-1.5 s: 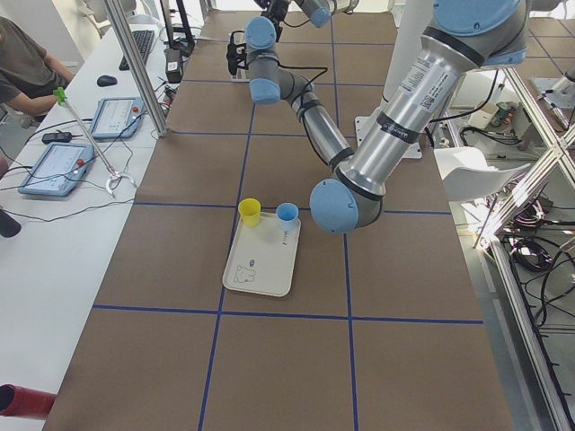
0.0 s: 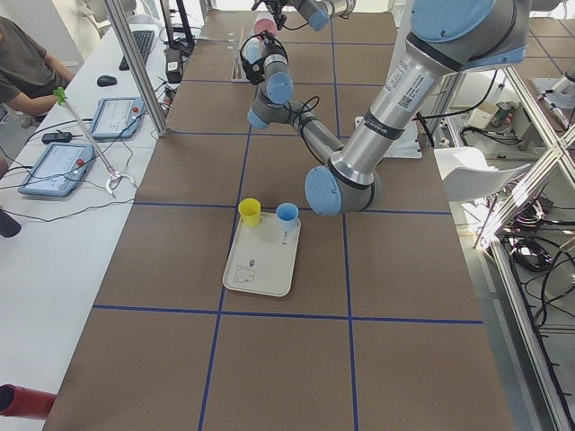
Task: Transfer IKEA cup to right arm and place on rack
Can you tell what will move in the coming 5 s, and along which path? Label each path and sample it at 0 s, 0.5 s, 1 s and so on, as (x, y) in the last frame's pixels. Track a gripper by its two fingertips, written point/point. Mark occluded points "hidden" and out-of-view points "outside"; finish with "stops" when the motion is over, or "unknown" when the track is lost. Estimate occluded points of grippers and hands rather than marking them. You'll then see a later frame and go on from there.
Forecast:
pink cup: (265, 25) (263, 23) (261, 22) (254, 20) (241, 19) (232, 20) (230, 27) (230, 33) (230, 40) (231, 48) (232, 53)
robot's left gripper: (270, 36)/(269, 36) (269, 35)/(269, 34) (269, 35)/(265, 26) (260, 41)/(252, 23) (254, 48)/(246, 30) (251, 55)/(243, 37) stops
robot's right gripper: (253, 12)/(266, 34) (256, 15)/(268, 36) (256, 19)/(266, 34) (242, 11)/(251, 26) (229, 10)/(237, 20) (225, 21)/(231, 20) (224, 30)/(228, 25) (222, 35)/(226, 29) (223, 40)/(226, 34) (225, 44)/(229, 38) (227, 49)/(231, 42)

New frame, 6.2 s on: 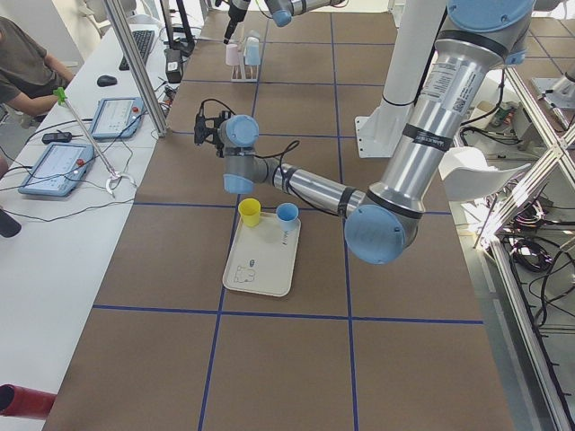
robot's left gripper: (219, 147)/(220, 127) (235, 214)/(239, 195) (267, 225)/(270, 207) (284, 228)/(286, 210) (287, 230)/(290, 213) (288, 232)/(290, 218) (289, 224)/(289, 224) (287, 214)/(287, 214) (281, 172)/(281, 172) (267, 109)/(267, 109) (258, 79)/(258, 78)
robot's right gripper: (226, 46)/(230, 36) (228, 43)/(232, 34) (234, 41)/(237, 32) (237, 39)/(241, 30) (238, 39)/(241, 30) (238, 39)/(242, 30) (238, 38)/(242, 30) (239, 38)/(242, 30) (239, 41)/(243, 33) (244, 48)/(250, 44) (250, 37)/(259, 40)

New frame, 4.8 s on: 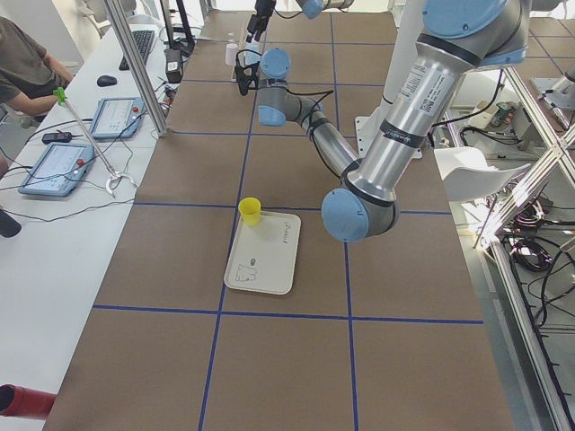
blue cup: hidden hidden hidden (254, 45) (255, 36) (258, 32) (261, 29) (263, 27) stops
robot's left gripper: (263, 87)/(262, 86) (256, 71)/(256, 70) (257, 60)/(257, 59) (260, 51)/(260, 50) (262, 42)/(262, 42) (265, 37)/(265, 37) (268, 34)/(268, 33) (271, 32)/(271, 32) stops
robot's right gripper: (248, 44)/(255, 43) (251, 28)/(261, 36) (253, 16)/(263, 31) (256, 12)/(266, 29) (255, 8)/(266, 29) (257, 10)/(267, 31) (258, 13)/(268, 33) (256, 14)/(267, 34) (255, 15)/(266, 35) (256, 16)/(266, 36) (257, 20)/(265, 35)

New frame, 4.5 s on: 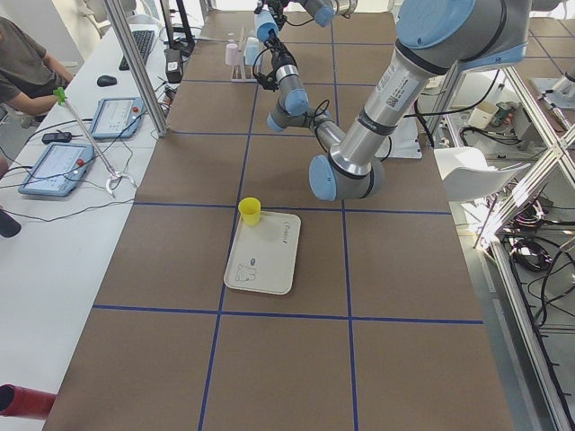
blue cup: (266, 26) (265, 24) (265, 22) (259, 18) (244, 14) (229, 14) (228, 18) (227, 22) (227, 26) (228, 29) (230, 32)
robot's left gripper: (272, 31)/(271, 31) (271, 29)/(271, 28) (274, 32)/(267, 25) (275, 37)/(262, 25) (274, 39)/(262, 26) (271, 43)/(259, 28) (265, 49)/(255, 32) stops
robot's right gripper: (256, 16)/(266, 36) (257, 20)/(265, 35) (258, 19)/(265, 34) (250, 11)/(258, 26) (237, 12)/(243, 23) (218, 13)/(224, 16) (220, 20)/(223, 15) (221, 28)/(224, 21) (222, 33)/(225, 27) (225, 38)/(227, 31) (225, 40)/(228, 33)

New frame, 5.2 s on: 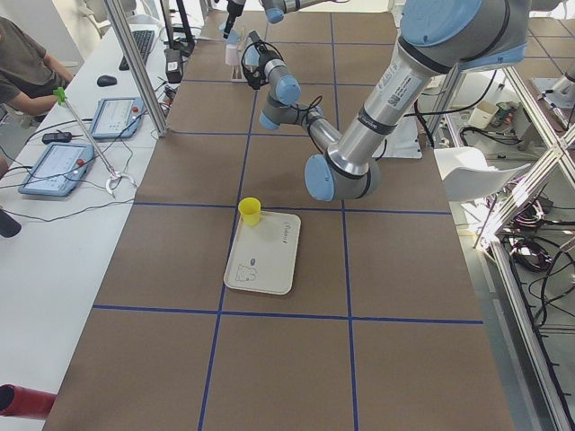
blue cup: (230, 33) (230, 35) (231, 36) (231, 38) (230, 44) stops
robot's left gripper: (263, 52)/(252, 34) (263, 52)/(253, 33) (263, 52)/(253, 33) (263, 52)/(253, 33) (262, 52)/(252, 33) (259, 57)/(251, 35) (245, 86)/(243, 61) (220, 140)/(225, 117) (210, 186)/(221, 167) (221, 207)/(234, 189) (232, 220)/(243, 201)
robot's right gripper: (225, 40)/(228, 33) (225, 41)/(228, 34) (225, 42)/(228, 36) (226, 44)/(229, 37) (227, 47)/(230, 38) (226, 45)/(229, 35) (226, 36)/(229, 27) (233, 27)/(236, 18) (240, 25)/(244, 17) (244, 26)/(248, 18) (246, 26)/(249, 18)

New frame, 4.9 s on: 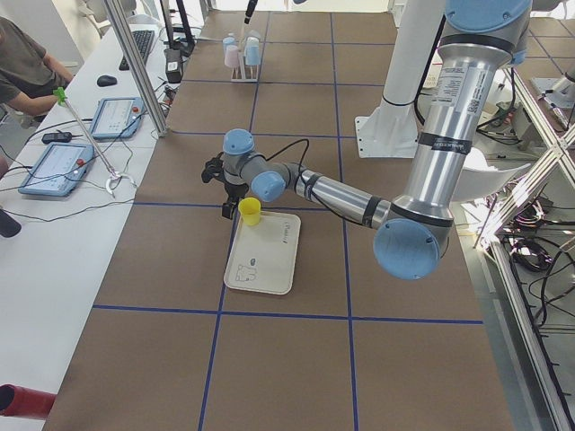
yellow cup: (250, 212) (250, 212) (250, 212) (251, 211) (252, 211) (253, 196) (253, 161) (255, 115) (258, 85) (260, 62) (261, 50)
robot's left gripper: (230, 218)/(242, 199) (236, 224)/(246, 205) (241, 225)/(251, 206) (245, 224)/(252, 212) (250, 220)/(250, 220) (249, 205)/(250, 204) (246, 168)/(247, 168) (256, 120)/(256, 120) (260, 94)/(259, 93) (264, 66)/(263, 65) (268, 59)/(268, 58)
robot's right gripper: (246, 26)/(249, 18) (246, 26)/(249, 18) (246, 27)/(250, 19) (246, 27)/(250, 19) (246, 28)/(250, 20) (246, 28)/(249, 20) (246, 31)/(249, 24) (246, 42)/(251, 37) (245, 37)/(253, 40) (249, 26)/(260, 38) (255, 21)/(266, 38)

